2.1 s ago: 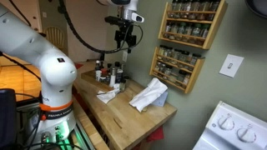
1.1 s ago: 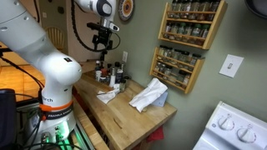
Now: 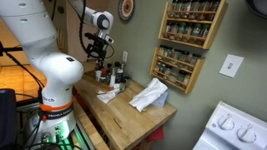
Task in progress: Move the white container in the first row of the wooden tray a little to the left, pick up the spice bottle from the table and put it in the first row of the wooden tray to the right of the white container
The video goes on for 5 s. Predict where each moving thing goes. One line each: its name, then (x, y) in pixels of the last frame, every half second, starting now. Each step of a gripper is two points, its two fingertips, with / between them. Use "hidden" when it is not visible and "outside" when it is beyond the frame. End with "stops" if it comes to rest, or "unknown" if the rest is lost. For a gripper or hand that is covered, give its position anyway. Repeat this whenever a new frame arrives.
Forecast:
white container: (98, 76) (98, 76) (98, 76) (98, 76) (98, 76) (98, 76) (98, 76) (98, 76) (98, 75) (97, 74) (93, 72)
gripper: (99, 63)/(89, 58) (99, 67)/(90, 63) (99, 67)/(90, 63) (100, 67)/(91, 63) (102, 69)/(93, 66) (104, 72)/(94, 69) (104, 73)/(95, 71) (103, 74)/(96, 72) (102, 74)/(97, 73) (101, 73)/(95, 71) (97, 69)/(91, 68)

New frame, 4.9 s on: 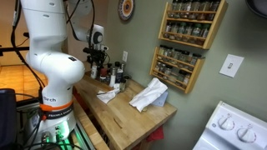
gripper: (98, 70)/(92, 68) (95, 68)/(90, 67) (95, 69)/(90, 68) (95, 71)/(89, 70) (96, 72)/(90, 71) (101, 67)/(92, 66) (114, 60)/(105, 59) (118, 60)/(109, 58) (128, 62)/(121, 59) (129, 71)/(126, 68) (126, 78)/(127, 75)

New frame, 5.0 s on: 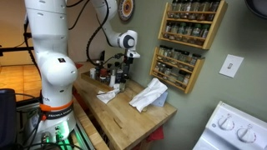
glass spice bottle with dark lid: (123, 85) (123, 85) (123, 85) (122, 85) (122, 85) (122, 85) (122, 85) (122, 86) (124, 82) (126, 76) (129, 70)
gripper: (126, 78)/(127, 75) (120, 80)/(123, 77) (121, 82)/(124, 78) (121, 84)/(124, 79) (124, 85)/(125, 81) (124, 86)/(125, 83) (123, 86)/(125, 81) (122, 86)/(123, 83) (122, 86)/(123, 83) (125, 79)/(126, 77) (129, 68)/(129, 66)

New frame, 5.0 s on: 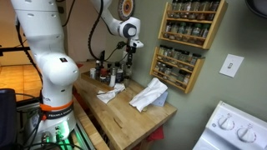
glass spice bottle with dark lid: (129, 70) (128, 57) (115, 52) (105, 55) (99, 59) (99, 64) (99, 67) (99, 69) (99, 69) (98, 71) (97, 72)
gripper: (129, 68)/(129, 66) (129, 56)/(128, 54) (117, 51)/(115, 48) (106, 53)/(102, 50) (102, 59)/(98, 56) (101, 64)/(98, 61) (102, 66)/(98, 64) (102, 68)/(99, 66) (102, 69)/(98, 66) (100, 70)/(96, 68) (99, 71)/(95, 68)

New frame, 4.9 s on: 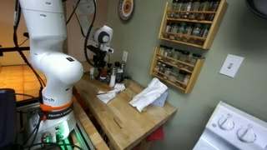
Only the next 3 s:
gripper: (99, 71)/(95, 68) (100, 72)/(97, 70) (101, 74)/(97, 72) (101, 75)/(97, 73) (101, 75)/(97, 73) (104, 72)/(98, 69) (103, 66)/(96, 63)

